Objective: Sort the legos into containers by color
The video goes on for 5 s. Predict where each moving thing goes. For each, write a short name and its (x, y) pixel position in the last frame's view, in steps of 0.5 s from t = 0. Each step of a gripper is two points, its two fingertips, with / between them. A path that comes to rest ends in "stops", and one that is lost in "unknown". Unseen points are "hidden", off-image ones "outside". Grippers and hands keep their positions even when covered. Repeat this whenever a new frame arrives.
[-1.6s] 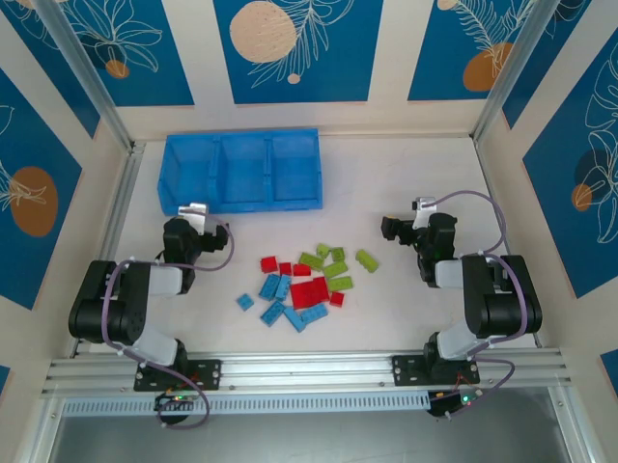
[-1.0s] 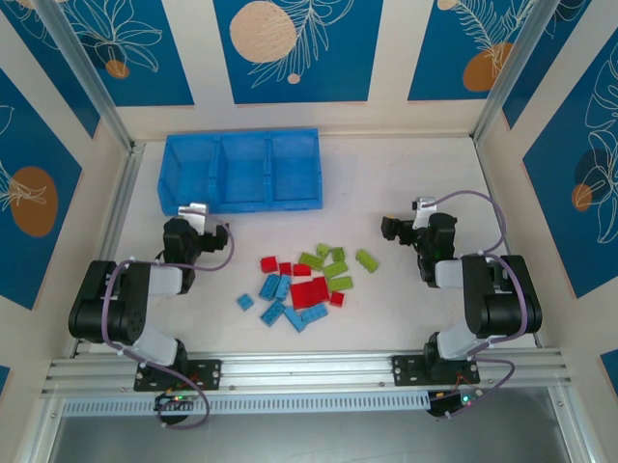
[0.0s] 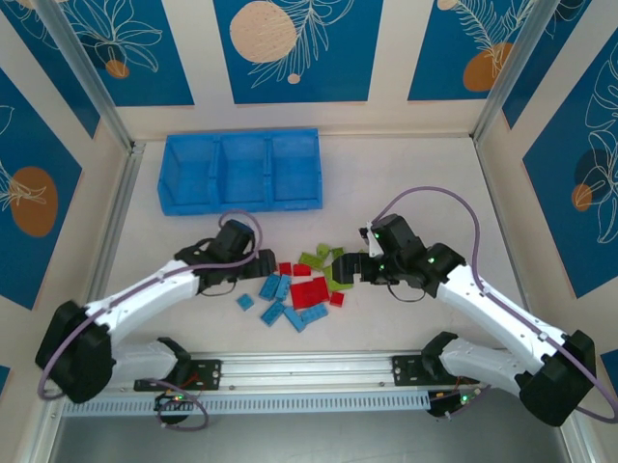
long blue brick: (269, 287) (265, 273) (260, 260) hidden (195, 185) stops
long green brick: hidden hidden hidden hidden hidden hidden hidden (347, 236) (298, 183) stops
robot's left gripper: (240, 267)/(269, 262) (261, 281)/(283, 283) (261, 275)/(269, 276) (201, 183)/(209, 181) (184, 174)/(199, 169) (228, 186)/(246, 184) (231, 224)/(262, 238) (218, 226)/(252, 241) (212, 225)/(247, 241) (211, 225)/(246, 240) (232, 243)/(264, 242)
robot's right gripper: (337, 271)/(368, 271) (337, 269)/(369, 270) (337, 269)/(369, 270) (336, 267)/(368, 268) (342, 265)/(374, 266) (359, 255)/(393, 260) (358, 257)/(374, 257) (346, 226)/(353, 226) (287, 162)/(293, 162) (284, 163)/(298, 163) (313, 205)/(334, 202)

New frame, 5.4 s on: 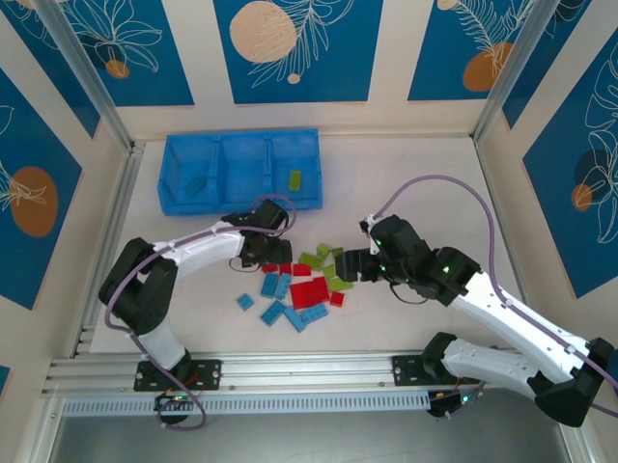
long blue brick: (269, 286) (269, 286) (269, 286) (269, 286) (269, 286) (269, 286) (269, 286) (255, 275) (233, 240) (211, 205) hidden
small red brick: (268, 264) (271, 264) hidden (240, 177) (251, 197) stops
robot's left gripper: (258, 260)/(284, 258) (264, 260)/(276, 258) (242, 195)/(255, 192) (230, 170)/(246, 166) (231, 184)/(250, 180) (257, 271)/(276, 275) (260, 278)/(278, 282) (253, 269)/(262, 271) (178, 162)/(188, 159) (180, 169)/(196, 162) (233, 184)/(253, 185)
robot's right gripper: (340, 262)/(368, 257) (351, 269)/(379, 266) (349, 267)/(377, 263) (350, 267)/(378, 264) (346, 266)/(375, 264) (337, 267)/(366, 264) (339, 266)/(367, 264) (337, 266)/(366, 264) (328, 263)/(356, 260) (333, 263)/(361, 260) (345, 248)/(375, 250)

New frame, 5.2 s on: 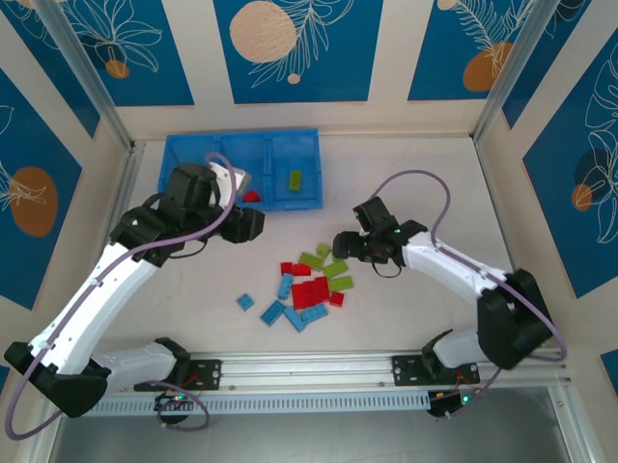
small green brick: (338, 255) hidden hidden hidden (297, 176) stops
small red brick: (287, 269) (287, 269) (287, 269) (287, 269) (287, 269) (287, 269) (287, 269) (279, 271) (273, 273) hidden (256, 185)
robot's left gripper: (239, 211)/(260, 219) (234, 233)/(258, 245) (234, 234)/(257, 247) (226, 228)/(249, 240) (224, 228)/(248, 241) (236, 236)/(261, 241) (273, 259)/(291, 259) (274, 268)/(290, 268) (264, 252)/(272, 252) (230, 156)/(240, 154) (228, 167)/(245, 164)
robot's right gripper: (340, 249)/(366, 251) (333, 256)/(351, 257) (332, 249)/(342, 247) (291, 172)/(301, 172) (287, 168)/(302, 167) (302, 213)/(325, 207) (333, 272)/(357, 267) (335, 271)/(360, 266) (334, 273)/(359, 269) (337, 274)/(363, 269) (341, 273)/(367, 268)

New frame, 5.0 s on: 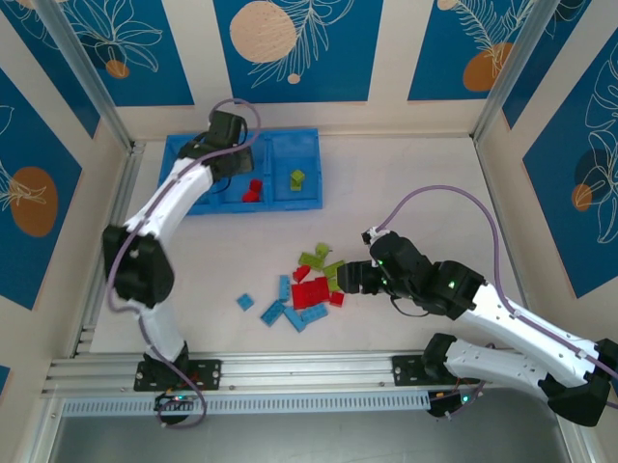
small blue brick: (245, 302) (245, 302) hidden hidden hidden hidden (195, 180) hidden (195, 180) stops
small green brick: (323, 250) (323, 250) (323, 250) (323, 250) (323, 250) (323, 250) (323, 250) hidden (323, 250) hidden (287, 183)
robot's left gripper: (230, 164)/(246, 161) (236, 270)/(255, 268) (231, 303)/(261, 292) (236, 307)/(248, 302) (214, 231)/(222, 225) (195, 171)/(204, 162) (195, 176)/(207, 165) (256, 221)/(277, 231) (258, 252)/(277, 279) (252, 248)/(274, 275) (236, 237)/(262, 264)
robot's right gripper: (341, 273)/(367, 268) (333, 273)/(359, 268) (329, 274)/(356, 269) (329, 274)/(356, 269) (323, 274)/(349, 268) (325, 279)/(352, 271) (325, 274)/(354, 267) (320, 252)/(350, 255) (314, 247)/(332, 252) (312, 227)/(324, 228) (285, 166)/(300, 166)

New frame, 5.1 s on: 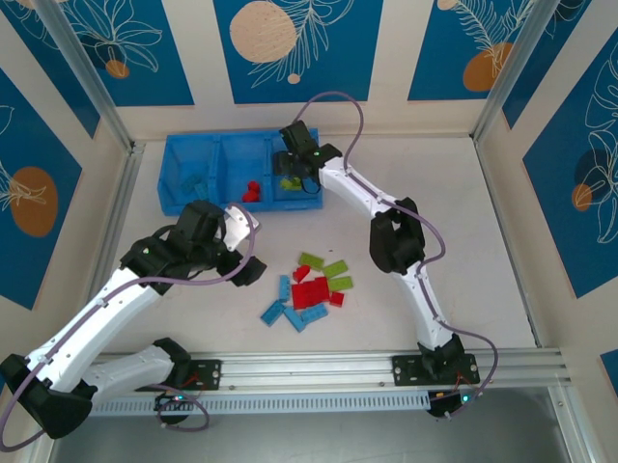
small green brick: (287, 183) (290, 194) stops
long blue brick: (284, 288) (284, 288) (284, 288) (283, 289) (250, 249) (209, 198) (198, 183) hidden (202, 186) stops
robot's left gripper: (233, 236)/(261, 263) (229, 235)/(259, 259) (270, 262)/(292, 265) (280, 278)/(291, 279) (275, 274)/(282, 274) (195, 176)/(202, 174) (175, 166)/(187, 158) (239, 190)/(257, 189) (232, 236)/(262, 254) (223, 234)/(254, 253) (220, 233)/(252, 252)
robot's right gripper: (279, 165)/(299, 164) (296, 199)/(322, 190) (321, 287)/(347, 274) (328, 279)/(356, 270) (323, 276)/(351, 267) (322, 272)/(350, 265) (329, 271)/(358, 266) (319, 272)/(349, 272) (296, 267)/(318, 270) (291, 272)/(310, 275) (294, 269)/(303, 271)

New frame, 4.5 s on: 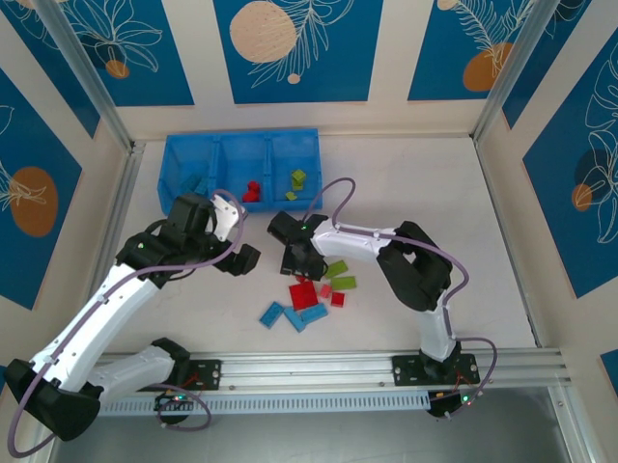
small red brick: (254, 187) (254, 187) (250, 190) (243, 194) stops
small red brick: (302, 276) hidden hidden hidden (255, 167) stops
long blue brick: (271, 314) (271, 314) (271, 314) (271, 314) (271, 314) hidden hidden hidden hidden (188, 180) hidden
robot's left gripper: (223, 234)/(254, 253) (220, 233)/(252, 252) (202, 225)/(238, 244) (199, 225)/(235, 243) (207, 228)/(242, 245) (252, 301)/(279, 316) (265, 314)/(276, 321) (252, 272)/(262, 274) (183, 183)/(192, 179) (186, 172)/(198, 166) (202, 172)/(213, 168)
robot's right gripper: (291, 272)/(309, 275) (295, 270)/(303, 271) (252, 191)/(260, 190) (238, 170)/(252, 167) (285, 199)/(303, 193) (333, 278)/(358, 268) (332, 277)/(357, 270) (329, 275)/(354, 269) (326, 273)/(352, 268) (328, 272)/(354, 269) (329, 268)/(359, 267)

